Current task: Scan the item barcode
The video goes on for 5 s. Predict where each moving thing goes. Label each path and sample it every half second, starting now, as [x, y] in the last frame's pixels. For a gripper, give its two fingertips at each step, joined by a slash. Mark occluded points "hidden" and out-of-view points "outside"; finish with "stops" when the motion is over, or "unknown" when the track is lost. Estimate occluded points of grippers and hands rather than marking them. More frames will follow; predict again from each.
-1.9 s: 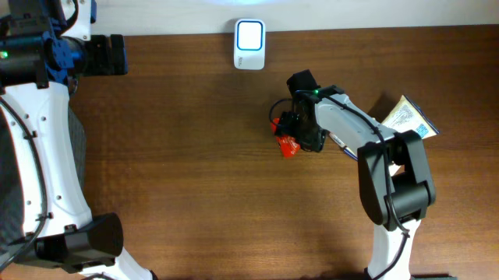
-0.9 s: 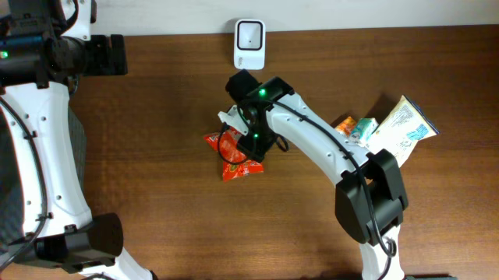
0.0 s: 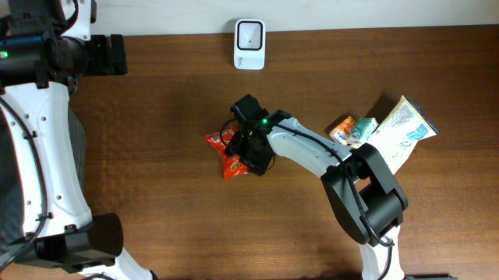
red snack bag: [232, 152] [232, 147] [234, 146] [235, 135] [242, 115] [282, 87] [280, 91] [271, 35] [258, 7] [249, 2] [239, 3]
right gripper: [228, 153]/[233, 143] [242, 146]/[242, 138] [242, 141]/[243, 134] [245, 131]/[246, 125] [256, 111]/[257, 105] [297, 88]/[298, 82] [292, 90]/[294, 83] [271, 33]/[275, 30] [252, 6]/[258, 5] [243, 2]/[250, 2] [235, 3]/[242, 2]

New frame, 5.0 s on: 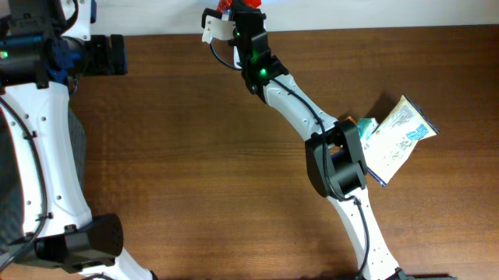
red snack bag: [239, 3] [238, 3] [249, 45] [274, 84] [343, 103] [350, 105] stops
right gripper: [235, 3]/[242, 2] [234, 3]/[241, 2] [250, 41]/[255, 37] [279, 76]/[282, 69] [343, 96]/[344, 90] [347, 103]/[348, 93] [348, 109]/[344, 86] [351, 113]/[346, 81] [344, 107]/[384, 95] [337, 155]/[380, 144] [334, 174]/[379, 163]

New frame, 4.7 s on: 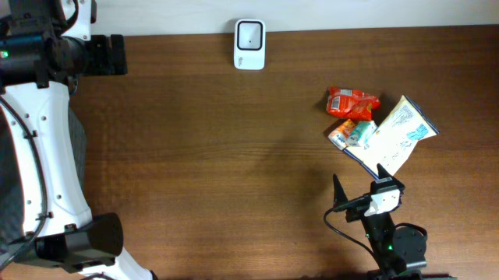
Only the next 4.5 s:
left gripper: [119, 73]/[117, 37] [119, 77]/[117, 40] [120, 80]/[117, 43] [141, 113]/[96, 103] [168, 160]/[116, 156] [177, 176]/[129, 170] stops

